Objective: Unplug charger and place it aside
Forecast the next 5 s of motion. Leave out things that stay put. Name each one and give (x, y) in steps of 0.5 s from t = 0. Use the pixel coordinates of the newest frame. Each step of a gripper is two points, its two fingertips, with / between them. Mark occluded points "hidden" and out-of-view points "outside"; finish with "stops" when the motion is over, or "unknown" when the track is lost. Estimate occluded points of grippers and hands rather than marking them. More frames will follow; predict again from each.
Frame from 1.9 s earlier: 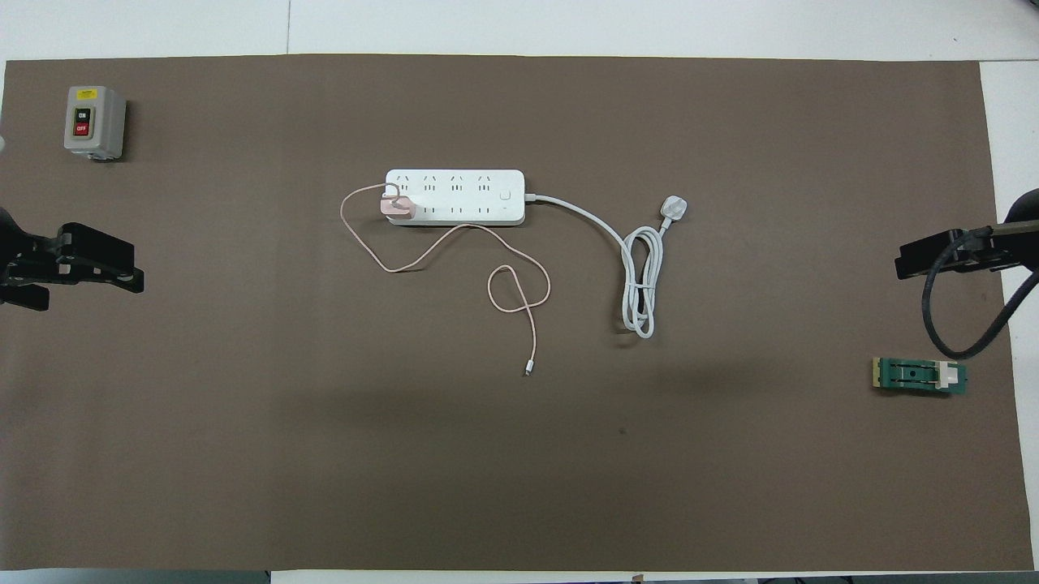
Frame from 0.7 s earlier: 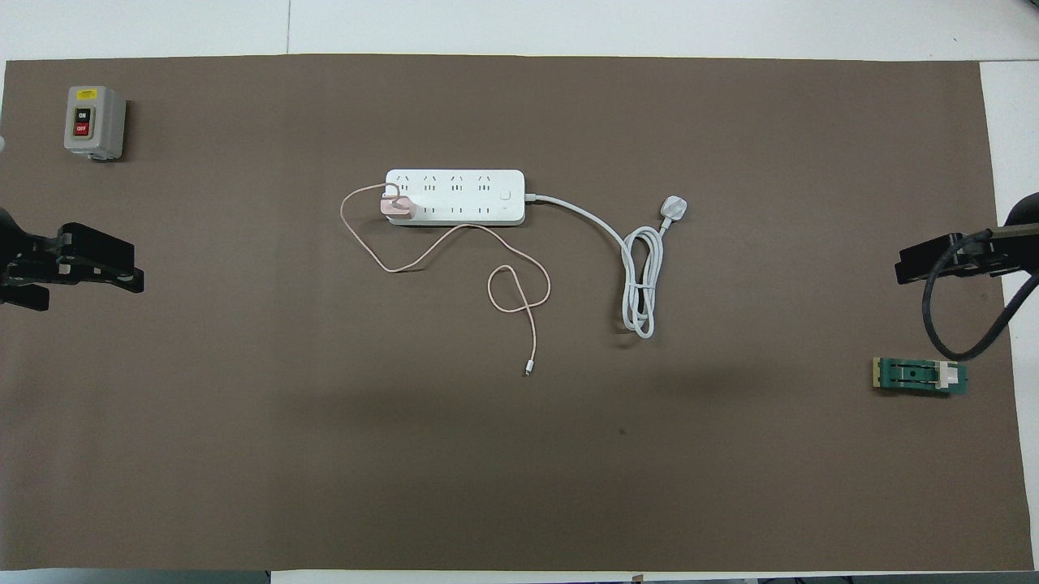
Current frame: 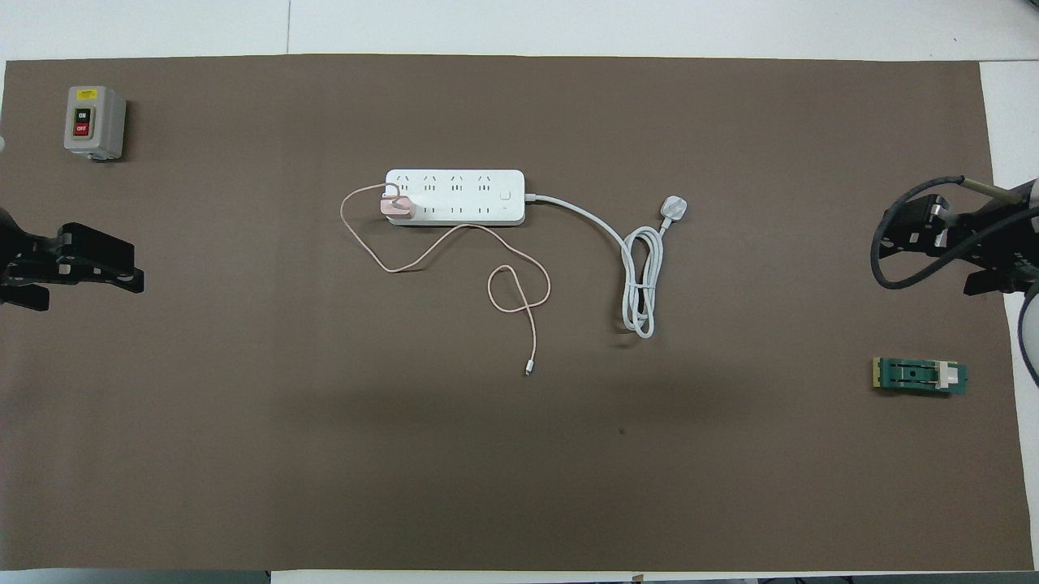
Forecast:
robot's left gripper: (133, 281)/(43, 299) (133, 281)/(43, 299) (133, 281)/(43, 299) (133, 281)/(43, 299) (134, 277)/(44, 294) (132, 263)/(43, 280) (132, 260)/(43, 277) (132, 259)/(43, 276) (132, 259)/(43, 276) (144, 239)/(58, 258) (249, 208)/(186, 257)
robot's right gripper: (966, 283)/(882, 249) (915, 291)/(846, 237) (823, 253)/(780, 183) (709, 211)/(695, 136) (623, 209)/(619, 136) (572, 228)/(568, 164) (541, 225)/(539, 164) (528, 222)/(526, 163) (515, 213)/(512, 155) (511, 218)/(507, 162) (506, 226)/(500, 170)

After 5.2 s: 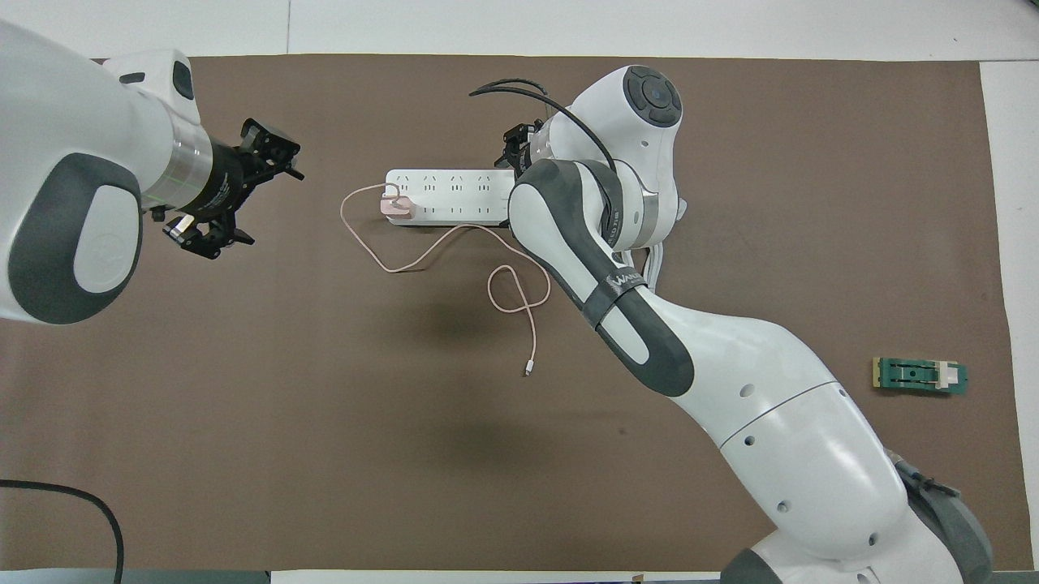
pink charger with cable: (398, 208) (398, 208) (398, 208) (398, 208) (398, 208) (398, 208) (398, 208) (398, 208) (370, 197) (264, 185) (163, 211)
robot's left gripper: (292, 174)/(246, 234) (349, 163)/(341, 227) (375, 171)/(373, 228) (387, 166)/(387, 223) (394, 178)/(393, 232) (395, 196)/(395, 217) (395, 197)/(395, 216) (395, 197)/(395, 216) (359, 173)/(359, 193) (259, 178)/(254, 199) (164, 207)/(150, 225)
robot's right gripper: (505, 222)/(500, 167) (506, 226)/(501, 171) (505, 219)/(501, 165) (505, 220)/(501, 165) (506, 223)/(502, 169) (508, 224)/(504, 170) (508, 222)/(504, 171) (508, 222)/(504, 171) (508, 222)/(504, 171) (509, 221)/(505, 169) (556, 203)/(546, 142)

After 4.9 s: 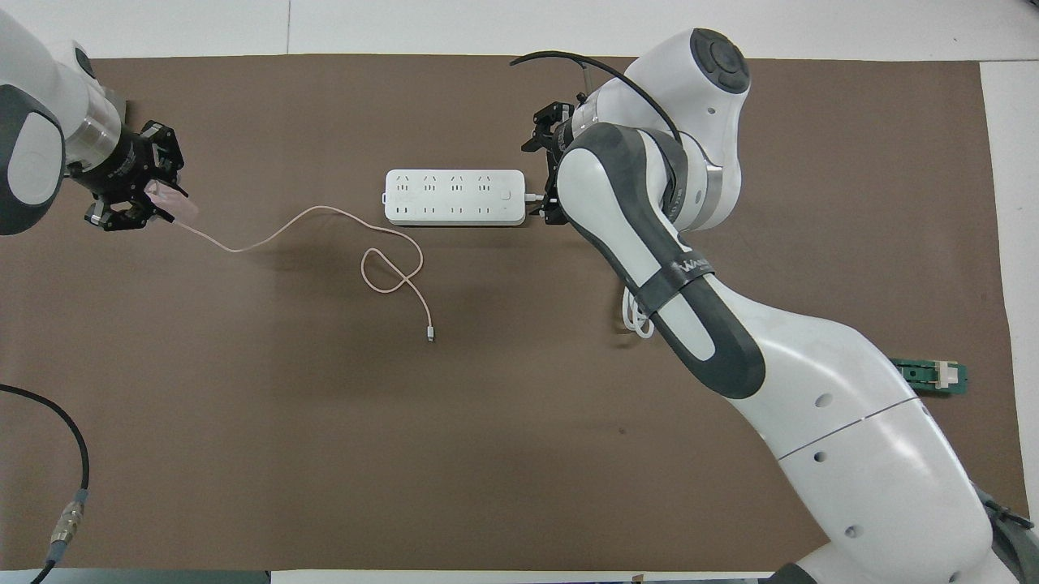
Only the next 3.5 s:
pink charger with cable: (170, 200) (150, 239) (155, 270) (168, 302) (174, 316) stops
robot's left gripper: (177, 195)/(165, 215) (164, 237)/(147, 252) (167, 264)/(136, 286) (158, 232)/(96, 270) (159, 232)/(82, 263) (155, 259)/(68, 286) (160, 265)/(74, 280) (149, 259)/(64, 272)
robot's right gripper: (536, 208)/(529, 150) (637, 193)/(610, 130) (782, 207)/(719, 159) (934, 244)/(843, 233) (951, 281)/(861, 271) (968, 276)/(879, 272) stops

